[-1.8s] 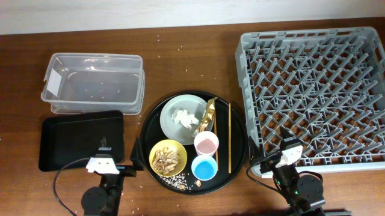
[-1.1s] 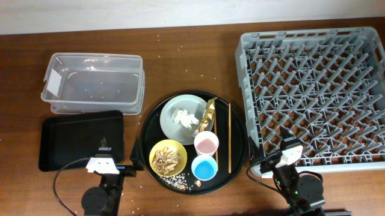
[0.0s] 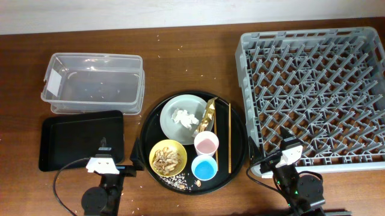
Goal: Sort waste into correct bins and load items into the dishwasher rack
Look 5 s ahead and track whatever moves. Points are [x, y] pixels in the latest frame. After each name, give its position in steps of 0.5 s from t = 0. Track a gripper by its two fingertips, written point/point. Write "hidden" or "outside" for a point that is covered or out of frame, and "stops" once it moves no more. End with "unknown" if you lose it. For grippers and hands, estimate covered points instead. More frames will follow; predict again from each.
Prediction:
pink cup: [206, 143] [206, 143] [206, 143] [205, 140] [206, 131] [208, 117] [226, 122] [264, 131] [270, 139] stops
blue cup: [204, 167] [204, 167] [204, 167] [204, 167] [204, 167] [204, 167] [204, 167] [204, 167] [204, 167] [207, 148] [212, 122]
robot's left gripper: [106, 139]/[137, 139] [108, 138]/[139, 139] [119, 139]/[149, 144] [188, 136]/[203, 142] [193, 121]/[193, 121] [202, 113]/[202, 113] [184, 115]/[201, 116] [162, 119]/[182, 123] [167, 134]/[190, 143] [198, 160]/[198, 160] [200, 114]/[200, 114]
robot's right gripper: [250, 137]/[279, 128] [250, 137]/[279, 128] [263, 148]/[294, 139] [264, 132]/[296, 135] [264, 131]/[296, 135] [212, 131]/[219, 114] [238, 134]/[252, 124] [270, 131]/[288, 136] [264, 111]/[292, 119] [278, 130]/[310, 135] [244, 130]/[266, 121]

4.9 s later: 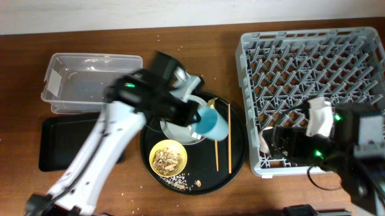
blue cup: [210, 124] [217, 119] [217, 114] [259, 121] [296, 131] [294, 134] stops
yellow bowl: [168, 158] [168, 158] [168, 158] [168, 158] [168, 158] [168, 158] [167, 158] [153, 151] [118, 132] [100, 124] [104, 126]
food scraps: [167, 161] [167, 161] [167, 161] [167, 161] [167, 161] [167, 161] [166, 161] [151, 156] [114, 142] [95, 138] [95, 143]
robot's left gripper: [201, 120]/[201, 120] [208, 113]/[208, 113] [208, 111]/[208, 112] [171, 114]/[196, 119] [165, 115]/[191, 120] [163, 146]/[186, 149] [182, 160]/[189, 162] [181, 150]/[181, 150] [122, 121]/[122, 121] [100, 110]/[100, 110] [103, 117]/[103, 117]
robot's right gripper: [262, 134]/[291, 134] [233, 134]/[235, 111] [226, 130]/[228, 117] [282, 131]/[297, 135] [285, 128]/[311, 141] [293, 120]/[322, 130] [290, 123]/[319, 134] stops

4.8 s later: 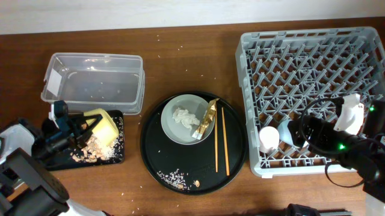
yellow bowl: [102, 127] [109, 126] [153, 151] [178, 168] stops
crumpled white tissue: [185, 118] [185, 118] [185, 118] hidden [185, 118] [175, 100] [125, 94] [101, 93] stops
gold wrapper: [206, 118] [206, 118] [206, 118] [206, 118] [206, 118] [206, 118] [206, 118] [204, 118] [177, 109] [134, 93] [90, 77]
robot's left gripper: [103, 116]/[103, 116] [114, 118]/[114, 118] [166, 141]/[166, 141] [177, 147]/[201, 154] [178, 112]/[193, 116] [178, 106]/[178, 106] [107, 72]/[131, 69] [203, 118]/[212, 123] [180, 86]/[180, 86] [106, 74]/[131, 70] [60, 117]/[106, 112]

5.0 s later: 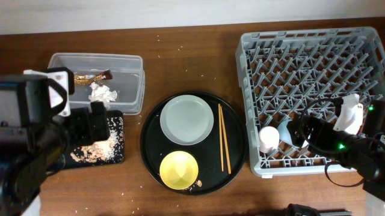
yellow bowl: [179, 170] [179, 170] [179, 170] [179, 170] [182, 171] [182, 171] [182, 171] [188, 170] [324, 71] [327, 78] hidden
robot's left gripper: [60, 117]/[106, 112] [67, 98]/[114, 103] [103, 135]/[140, 144] [120, 136]/[151, 145] stops
robot's right gripper: [288, 125]/[318, 137] [288, 125]/[318, 137] [285, 119]/[313, 132] [276, 116]/[301, 132] [267, 106]/[293, 117] [211, 139]/[234, 132] [194, 173]/[210, 170] [205, 169]/[205, 169] [340, 80]/[340, 81] [336, 83]/[336, 83] [281, 90]/[303, 87]

